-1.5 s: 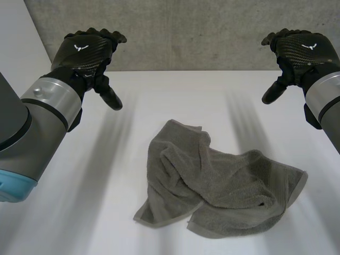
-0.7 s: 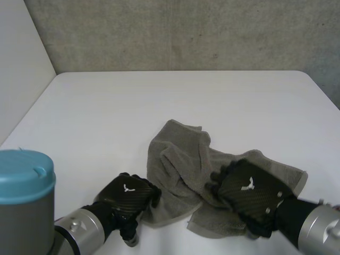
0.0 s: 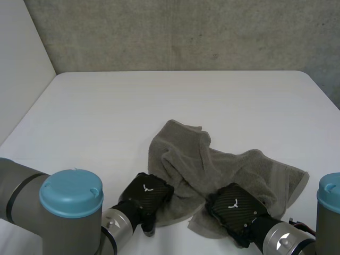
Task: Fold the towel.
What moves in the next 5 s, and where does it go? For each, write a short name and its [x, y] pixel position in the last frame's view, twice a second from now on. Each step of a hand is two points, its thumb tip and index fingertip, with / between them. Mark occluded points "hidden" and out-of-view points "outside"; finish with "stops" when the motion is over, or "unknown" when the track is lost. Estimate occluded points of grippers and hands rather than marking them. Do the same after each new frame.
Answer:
gray towel: [215, 183] [182, 105] [149, 27] [171, 146] [180, 154] [182, 156] [182, 156] [182, 156] [182, 154] [180, 150] [179, 142]
left robot hand: [150, 233]/[168, 201] outside outside [95, 137]/[97, 126] [98, 142]/[99, 131] [98, 143]/[99, 133] [100, 146]/[101, 136] [101, 148]/[102, 138] stops
right robot hand: [237, 243]/[209, 210] outside outside [256, 141]/[246, 127] [266, 169]/[241, 127] [245, 199]/[218, 167] [239, 211]/[223, 198] [239, 206]/[225, 194] [241, 200]/[229, 189] [251, 181]/[243, 172] [265, 157]/[258, 149]

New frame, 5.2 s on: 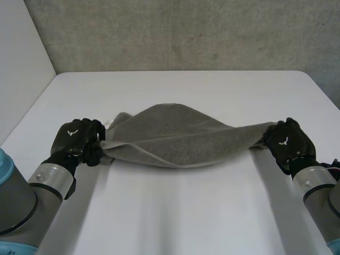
gray towel: [178, 139] [179, 141] [179, 143] [187, 128] [197, 107] [189, 138] [173, 52] [173, 83] [172, 114] [173, 139] [180, 125]
left robot hand: [101, 149]/[102, 139] [101, 150]/[102, 140] [101, 151]/[102, 141] [79, 109]/[79, 100] [50, 56]/[49, 48] [78, 103]/[83, 92] [76, 55]/[74, 41] [78, 93]/[79, 78] [80, 131]/[84, 116] [82, 161]/[88, 146] [75, 144]/[78, 132]
right robot hand: [271, 147]/[265, 140] [272, 151]/[264, 141] [272, 154]/[264, 141] [300, 111]/[292, 99] [334, 56]/[327, 47] [286, 94]/[275, 80] [279, 57]/[275, 41] [272, 93]/[265, 78] [265, 128]/[255, 114] [261, 155]/[250, 142] [283, 134]/[273, 119]

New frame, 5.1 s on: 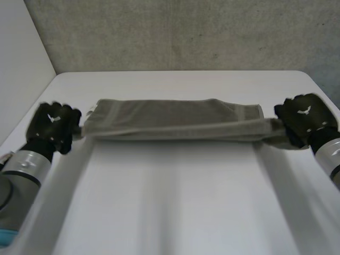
gray towel: [182, 122] [183, 151] [186, 151] [184, 142] [182, 141] [182, 141] [182, 141] [183, 141] [186, 140] [223, 148] [186, 155]
left robot hand: [73, 139]/[76, 128] [71, 154]/[76, 144] [81, 145]/[89, 133] [97, 124]/[104, 113] [99, 119]/[111, 87] [92, 149]/[105, 106] [87, 155]/[101, 117] [83, 155]/[90, 116] [78, 155]/[77, 113] [72, 135]/[73, 82] [92, 138]/[98, 84]
right robot hand: [287, 129]/[278, 114] [297, 160]/[285, 150] [282, 142]/[270, 130] [267, 125]/[257, 112] [266, 117]/[254, 86] [280, 154]/[267, 116] [277, 169]/[268, 143] [285, 163]/[278, 144] [297, 155]/[291, 140] outside [157, 139]/[146, 122]

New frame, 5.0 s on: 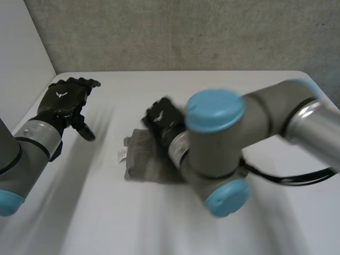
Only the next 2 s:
left robot hand: [92, 138]/[98, 84] [132, 161]/[144, 116] [130, 176]/[145, 141] [129, 189]/[146, 161] [127, 192]/[146, 159]
right robot hand: [157, 139]/[146, 122] [229, 163]/[206, 130] [233, 175]/[215, 143] [238, 183]/[224, 154] [243, 177]/[232, 156]

